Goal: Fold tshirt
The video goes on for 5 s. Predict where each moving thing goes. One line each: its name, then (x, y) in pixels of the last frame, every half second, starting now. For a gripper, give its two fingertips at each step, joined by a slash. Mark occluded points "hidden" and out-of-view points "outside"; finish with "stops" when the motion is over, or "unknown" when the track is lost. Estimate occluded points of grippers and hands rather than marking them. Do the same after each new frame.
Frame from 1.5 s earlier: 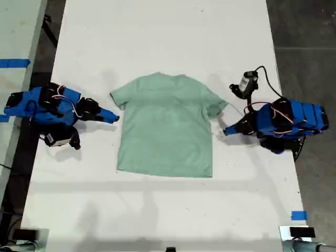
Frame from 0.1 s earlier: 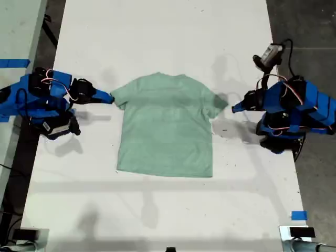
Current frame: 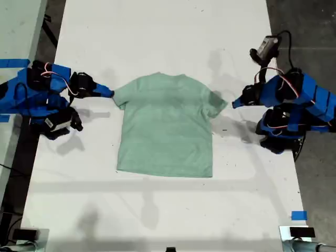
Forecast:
mint green t-shirt: (167, 125) (167, 125) (167, 125) (167, 125) (167, 125) (173, 124) (178, 121) (174, 122) stops
robot's left gripper: (112, 97)/(112, 97) (106, 72)/(106, 72) (105, 71)/(105, 71) (106, 75)/(106, 75) (109, 78)/(109, 78) (109, 79)/(109, 79) (109, 79)/(109, 79) (109, 79)/(109, 79) (110, 78)/(110, 78) (109, 80)/(118, 80) (116, 75)/(130, 76)
robot's right gripper: (234, 105)/(234, 105) (234, 80)/(234, 80) (232, 80)/(221, 83) (234, 94)/(221, 97) (233, 102)/(220, 105) (229, 100)/(228, 100) (232, 86)/(231, 86) (193, 92)/(193, 92) (180, 102)/(166, 108) (202, 83)/(191, 88) (213, 93)/(203, 97)

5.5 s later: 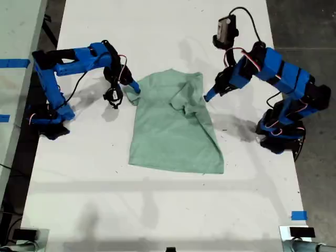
mint green t-shirt: (173, 123) (164, 118) (152, 110) (157, 113) (157, 113) (157, 113) (157, 113) (157, 113) (160, 112) (163, 112) (159, 112)
robot's left gripper: (121, 90)/(134, 92) (123, 89)/(124, 89) (118, 70)/(118, 70) (150, 79)/(150, 79) (162, 84)/(172, 85) (145, 92)/(156, 93) (120, 125)/(131, 125) stops
robot's right gripper: (219, 94)/(210, 97) (226, 96)/(217, 99) (228, 97)/(218, 100) (228, 97)/(218, 100) (226, 99)/(216, 102) (219, 110)/(211, 113) (209, 125)/(199, 130) (208, 133)/(197, 139) (204, 133)/(201, 135) (208, 128)/(208, 129) (182, 134)/(181, 134)

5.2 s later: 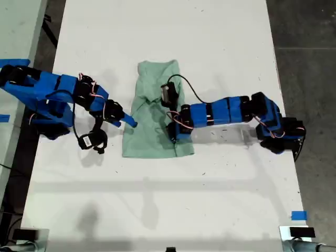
mint green t-shirt: (157, 111) (157, 111) (156, 111) (156, 111) (156, 111) (155, 111) (153, 112) (144, 115) (146, 114) stops
robot's left gripper: (121, 126)/(132, 126) (118, 126)/(128, 127) (113, 123)/(123, 123) (119, 129)/(130, 130) (118, 125)/(129, 126) (114, 126)/(125, 126) (118, 126)/(120, 126) (110, 120)/(110, 120) (139, 128)/(139, 128) (133, 124)/(145, 126) (109, 130)/(119, 129)
robot's right gripper: (174, 140)/(173, 140) (187, 128)/(177, 133) (195, 122)/(185, 127) (197, 123)/(188, 128) (197, 124)/(188, 129) (197, 125)/(188, 129) (197, 126)/(189, 131) (199, 126)/(190, 131) (198, 127)/(189, 131) (201, 127)/(192, 132) (200, 129)/(190, 134)

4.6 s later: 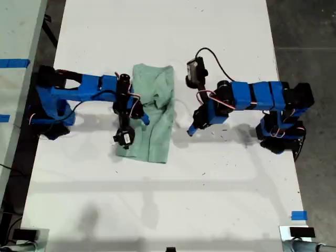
mint green t-shirt: (148, 113) (148, 113) (148, 113) (148, 113) (148, 113) (148, 113) (149, 118) (151, 128) (151, 120) (149, 110) (149, 107)
robot's left gripper: (130, 121)/(142, 123) (110, 134)/(118, 134) (109, 147)/(119, 147) (113, 149)/(124, 150) (119, 151)/(128, 153) (119, 154)/(125, 156) (124, 159)/(125, 159) (131, 174)/(131, 174) (131, 155)/(131, 156) (127, 106)/(128, 106) (126, 92)/(128, 92)
robot's right gripper: (202, 127)/(193, 131) (197, 132)/(186, 137) (182, 143)/(169, 149) (177, 148)/(164, 154) (176, 151)/(164, 157) (174, 153)/(164, 157) (174, 155)/(174, 155) (186, 162)/(186, 162) (178, 145)/(177, 145) (172, 112)/(171, 112) (170, 100)/(169, 100)

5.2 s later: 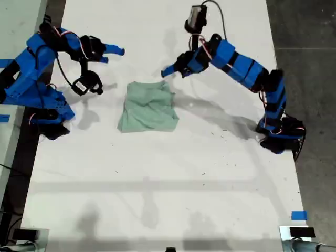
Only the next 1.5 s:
robot's left gripper: (111, 63)/(122, 58) (80, 50)/(88, 43) (117, 112)/(117, 112) (114, 120)/(116, 119)
robot's right gripper: (180, 76)/(166, 76) (223, 59)/(208, 57) (227, 115)/(227, 115) (227, 131)/(226, 130)

